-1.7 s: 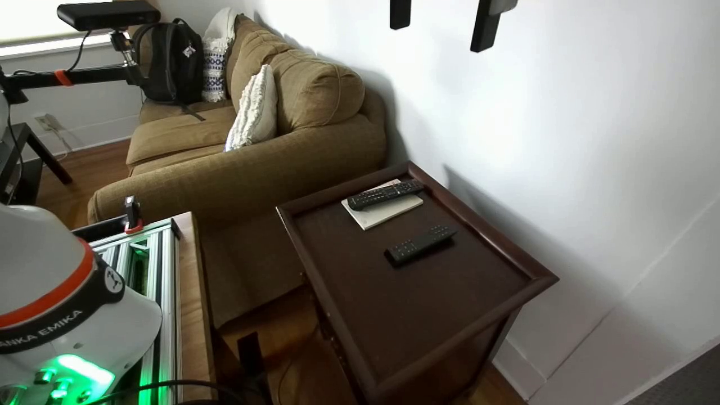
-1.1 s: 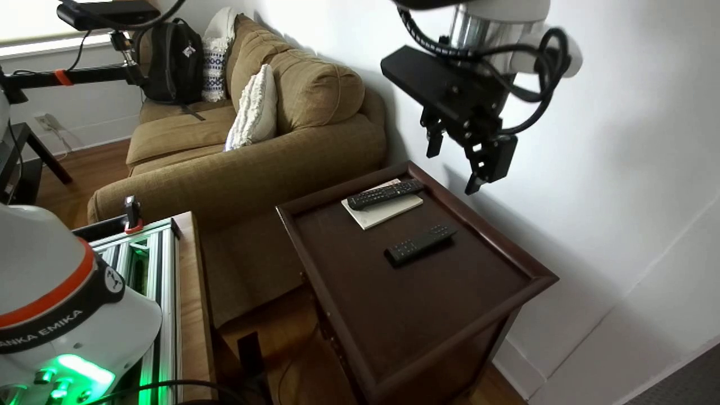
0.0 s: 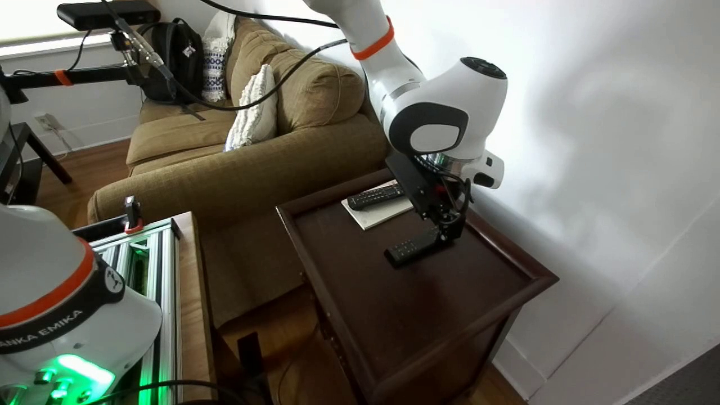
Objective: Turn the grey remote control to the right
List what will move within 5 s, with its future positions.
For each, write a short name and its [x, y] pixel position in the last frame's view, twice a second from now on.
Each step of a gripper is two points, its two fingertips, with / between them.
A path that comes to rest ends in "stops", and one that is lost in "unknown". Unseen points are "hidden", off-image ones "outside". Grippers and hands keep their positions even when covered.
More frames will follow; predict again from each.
dark grey remote control: [421, 244] [421, 244] [423, 243] [426, 241] [429, 239] [433, 243] [436, 245] stops
gripper: [439, 241]/[420, 213] [430, 246]/[410, 218] [438, 251]/[419, 226] [432, 251]/[421, 236] [434, 250]/[429, 233] [446, 257]/[447, 241] [437, 254]/[443, 239] [433, 254]/[444, 241] [432, 258]/[443, 245] [430, 260]/[449, 239] [436, 247]/[448, 217]

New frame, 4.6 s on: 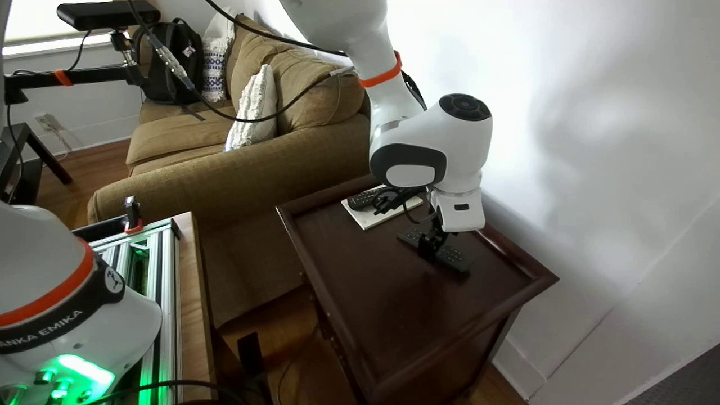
gripper: [431, 259]/[452, 234] [437, 246]/[446, 215] [434, 252]/[428, 220] [445, 264]/[424, 235] [456, 251]/[429, 227] [453, 247]/[418, 228] [462, 244]/[422, 234] [457, 248]/[418, 243] [462, 240]/[423, 240] [457, 239]/[420, 240] [449, 244]/[412, 244]

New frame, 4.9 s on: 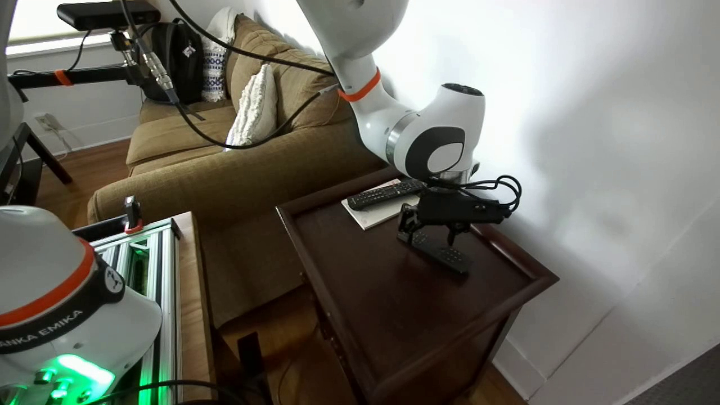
gripper: [448, 243]/[411, 244] [446, 247]/[416, 249] [443, 251]/[421, 252] [441, 250]/[422, 248] [440, 247]/[421, 240] [441, 246]/[425, 234] [438, 252]/[426, 238] [438, 252]/[426, 238] [446, 257]/[425, 231] [449, 231]/[424, 205] [450, 209]/[425, 184]

